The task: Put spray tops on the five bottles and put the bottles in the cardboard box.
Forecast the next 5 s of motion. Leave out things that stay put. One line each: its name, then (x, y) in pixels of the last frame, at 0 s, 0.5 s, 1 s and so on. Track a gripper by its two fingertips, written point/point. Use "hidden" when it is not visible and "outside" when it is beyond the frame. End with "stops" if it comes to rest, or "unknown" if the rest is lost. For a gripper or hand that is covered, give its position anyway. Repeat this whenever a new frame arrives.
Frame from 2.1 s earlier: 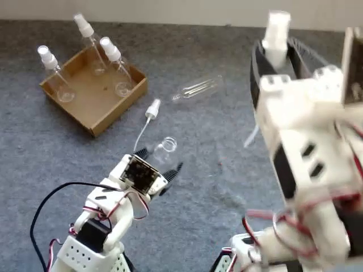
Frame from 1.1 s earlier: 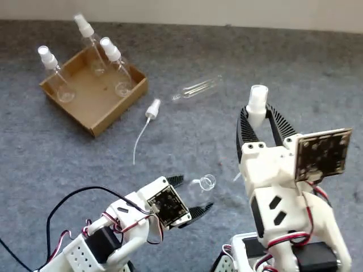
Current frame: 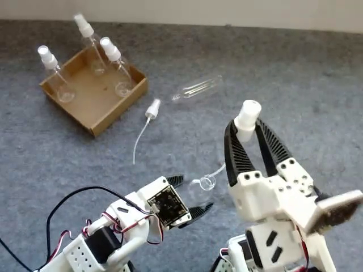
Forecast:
white spray top: (244, 128) (229, 130) (204, 139) (196, 152) (189, 140) (165, 121) (161, 118) (151, 114) (150, 113) (149, 99) (180, 66)
clear plastic bottle: (196, 192) (196, 190) (182, 176) (182, 175) (171, 162) (153, 146) (151, 142) (147, 134) (146, 132) (146, 119) (171, 97)
left gripper: (184, 177)/(213, 203) (185, 175)/(215, 201) (175, 158)/(205, 185) (176, 157)/(204, 185) (161, 146)/(192, 169) (141, 129)/(181, 140) (136, 125)/(180, 134) (128, 118)/(176, 121) (127, 116)/(176, 119) (126, 104)/(177, 108) (155, 82)/(198, 93)
right gripper: (233, 121)/(257, 119) (219, 125)/(239, 122) (195, 138)/(214, 131) (188, 155)/(208, 147) (189, 162)/(207, 150) (188, 163)/(196, 158) (180, 161)/(183, 160) (176, 163)/(180, 162) (175, 165)/(179, 163) (169, 149)/(173, 148) (169, 148)/(172, 147)

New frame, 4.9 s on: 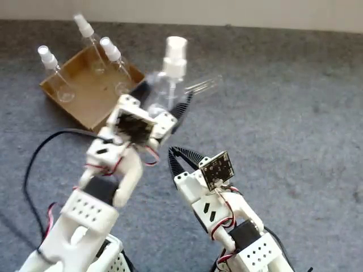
white spray top: (175, 65) (200, 70) (175, 85) (155, 94) (133, 92) (107, 83) (81, 67) (72, 59) (75, 57) (75, 50) (80, 49)
clear plastic bottle: (165, 96) (193, 101) (180, 114) (167, 123) (144, 120) (119, 112) (95, 97) (84, 87) (87, 83) (87, 74) (89, 73)
left gripper: (149, 80)/(192, 92) (178, 90)/(220, 98) (164, 103)/(207, 107) (150, 112)/(194, 114) (126, 109)/(170, 109) (100, 102)/(145, 99) (76, 90)/(119, 84) (68, 82)/(105, 76) (71, 78)/(105, 72) (72, 70)/(103, 64) (75, 68)/(105, 63)

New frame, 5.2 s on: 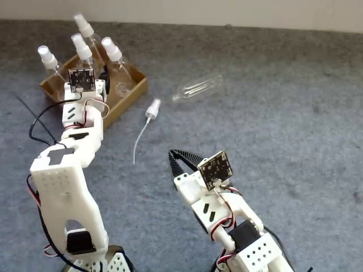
white spray top: (83, 50) (84, 51) (81, 54) (78, 57) stops
clear plastic bottle: (90, 74) (91, 75) (90, 79) (88, 82) stops
left gripper: (77, 69)/(105, 65) (77, 70)/(106, 66) (74, 73)/(107, 69) (73, 75)/(105, 72) (72, 79)/(105, 75) (71, 85)/(105, 81) (74, 92)/(110, 89) (93, 105)/(131, 107) (113, 118)/(153, 124) (138, 108)/(173, 121) (157, 95)/(184, 113)
right gripper: (169, 151)/(172, 150) (169, 151)/(172, 150) (169, 151)/(172, 150) (169, 151)/(172, 150) (169, 151)/(173, 150) (170, 152)/(173, 151) (175, 151)/(179, 150) (201, 140)/(205, 140) (227, 130)/(231, 129) (256, 127)/(259, 126) (257, 130)/(260, 129)

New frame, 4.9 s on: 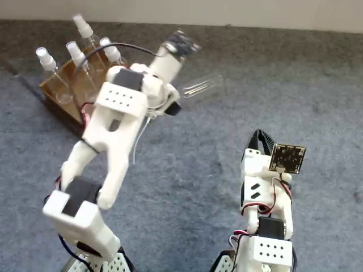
clear plastic bottle: (199, 90) (199, 90) (199, 90) (199, 90) (195, 89) (204, 96) (205, 73) (184, 107) (161, 159) (132, 177) (128, 181)
left gripper: (153, 96)/(180, 110) (172, 94)/(199, 125) (184, 83)/(204, 108) (186, 83)/(202, 109) (183, 87)/(195, 108) (189, 91)/(203, 114) (183, 66)/(201, 92) (164, 102)/(181, 128) (145, 148)/(152, 177) (122, 165)/(122, 188) (120, 169)/(120, 194)

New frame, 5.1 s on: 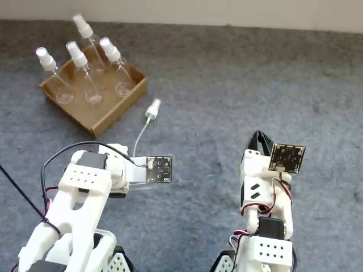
clear plastic bottle: (128, 182) (128, 183) (128, 183) (128, 183) (128, 183) (128, 183) (129, 186) (128, 192) (128, 193) (128, 190) (127, 183)
left gripper: (119, 169)/(119, 196) (114, 154)/(130, 176) (108, 154)/(136, 175) (104, 162)/(136, 173) (103, 165)/(139, 158) (110, 171)/(143, 158) (111, 189)/(144, 178) (114, 192)/(144, 184) (114, 189)/(141, 183) (115, 184)/(140, 179) (116, 173)/(140, 171)

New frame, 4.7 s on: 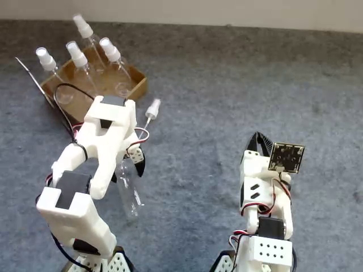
clear plastic bottle: (128, 189) (126, 179) (126, 176) (128, 178) (128, 178) (128, 178) (127, 178) (121, 175) (118, 170) (120, 163) (121, 156)
left gripper: (116, 182)/(141, 177) (117, 167)/(140, 168) (117, 158)/(149, 164) (114, 157)/(161, 164) (108, 168)/(157, 175) (108, 173)/(156, 177) (109, 174)/(153, 177) (109, 170)/(143, 173) (109, 164)/(136, 167) (110, 156)/(139, 162) (111, 148)/(142, 156)

